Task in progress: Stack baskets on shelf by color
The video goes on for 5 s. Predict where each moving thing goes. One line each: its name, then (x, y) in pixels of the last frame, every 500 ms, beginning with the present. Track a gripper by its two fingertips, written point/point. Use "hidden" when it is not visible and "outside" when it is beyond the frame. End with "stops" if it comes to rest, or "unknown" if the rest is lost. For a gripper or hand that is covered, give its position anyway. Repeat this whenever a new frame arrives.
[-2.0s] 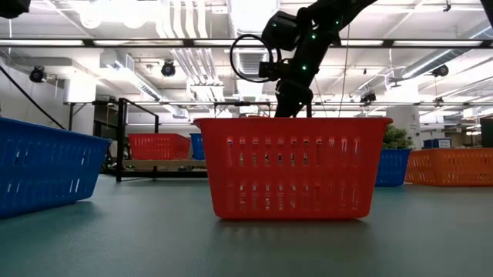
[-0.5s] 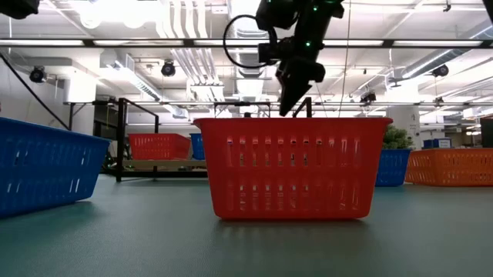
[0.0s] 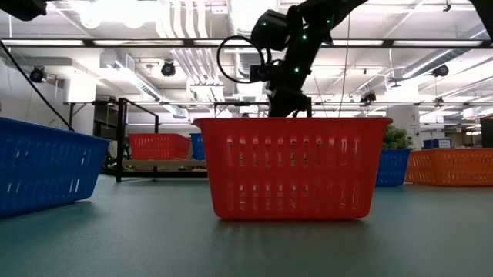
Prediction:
robot's right gripper: (267, 131)/(267, 131) (276, 135)/(276, 135) (280, 135)/(280, 134) (266, 121)/(266, 121) (265, 137)/(265, 137) (265, 134)/(265, 134) (255, 119)/(255, 119) (250, 127)/(250, 127) (248, 129)/(248, 129) (271, 123)/(271, 123) (255, 125)/(255, 125)

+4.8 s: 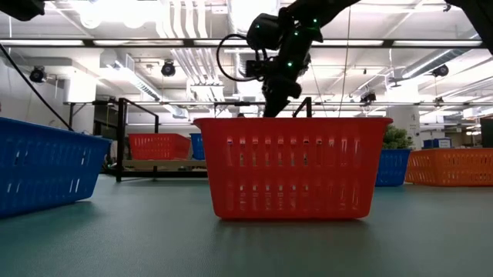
robot's left gripper: outside outside outside outside outside outside outside outside outside (72, 10)/(72, 10) outside
robot's right gripper: (263, 126)/(263, 126) (255, 135)/(255, 135) (255, 132)/(255, 132) (255, 116)/(255, 116) (264, 132)/(264, 132) (266, 135)/(266, 135) (268, 134)/(268, 134) (258, 106)/(258, 106) (271, 48)/(271, 48) (295, 34)/(295, 34) (298, 45)/(298, 45)

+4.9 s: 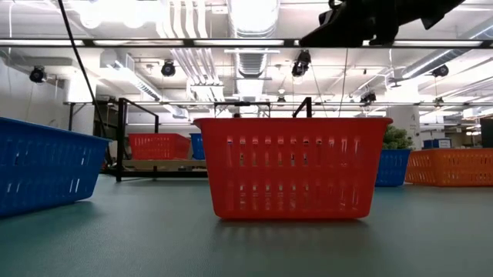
blue plastic basket: (37, 167) (37, 167) (37, 167) (46, 166) (91, 111) (159, 74) (214, 87) (216, 104) (217, 120) (218, 123) (218, 128)
robot's left gripper: outside outside outside outside outside (163, 48)/(163, 48) (222, 84)/(222, 84) (219, 108)/(219, 108) (215, 112)/(215, 112) stops
robot's right gripper: (298, 44)/(298, 44) (294, 64)/(294, 64) (293, 65)/(293, 65) (293, 66)/(293, 66) (294, 66)/(294, 66) (304, 76)/(304, 76) (311, 80)/(311, 80) (314, 67)/(314, 67) stops

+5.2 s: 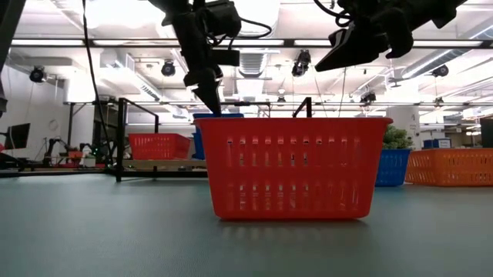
blue plastic basket: (219, 132) (219, 132) (218, 138) (218, 144) stops
robot's left gripper: (218, 113)/(217, 115) (218, 101)/(217, 101) (214, 115)/(214, 115) (226, 89)/(226, 89) (215, 87)/(215, 87) (212, 123)/(212, 123) (204, 124)/(204, 124) (200, 127)/(200, 127) (200, 126)/(200, 126) (216, 98)/(216, 98) (235, 31)/(235, 31)
robot's right gripper: (315, 69)/(315, 69) (315, 69)/(315, 69) (315, 69)/(315, 69) (315, 70)/(315, 70) (313, 66)/(313, 66) (314, 67)/(313, 67) (315, 69)/(315, 69) (315, 70)/(315, 70) (315, 70)/(315, 70) (315, 69)/(315, 69) (307, 47)/(307, 47)

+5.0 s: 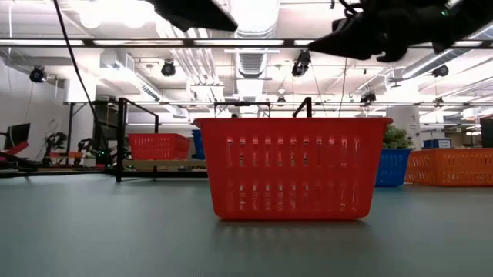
red plastic basket: (293, 168) (293, 168) (293, 168) (293, 168) (292, 167) (252, 123) (209, 67) (188, 65) (171, 91) (169, 101) (167, 112)
robot's left gripper: (235, 31)/(235, 31) (262, 18)/(262, 18) (266, 53)/(265, 51) (316, 101)/(322, 95) (319, 144)/(323, 143) (285, 105)/(285, 105) (206, 40)/(206, 40) (175, 66)/(175, 66) (171, 87)/(171, 87) (171, 93)/(171, 93) (168, 112)/(168, 112)
robot's right gripper: (307, 47)/(307, 47) (339, 40)/(339, 40) (342, 41)/(342, 41) (346, 38)/(346, 38) (346, 37)/(346, 37) (344, 39)/(344, 39) (344, 34)/(344, 34) (343, 11)/(343, 11) (344, 0)/outside stops

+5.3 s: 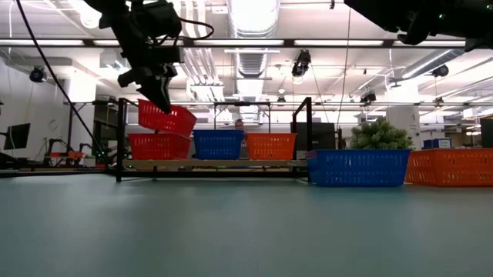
red plastic basket: (166, 119) (165, 121) (163, 124) (163, 127) (163, 128) (162, 135) (161, 141) (162, 143) stops
robot's left gripper: (169, 112)/(169, 112) (167, 115)/(167, 115) (167, 114)/(166, 115) (174, 101)/(172, 103) (169, 106)/(169, 106) (176, 99)/(176, 99) (175, 117)/(175, 117) (177, 137)/(177, 137) (182, 135)/(182, 135) (191, 104)/(191, 104) (208, 56)/(208, 56)
robot's right gripper: outside outside outside outside outside outside (343, 2)/(343, 2) (342, 2)/(342, 2) (341, 6)/(341, 6) (340, 8)/(340, 8) (317, 30)/(317, 30)

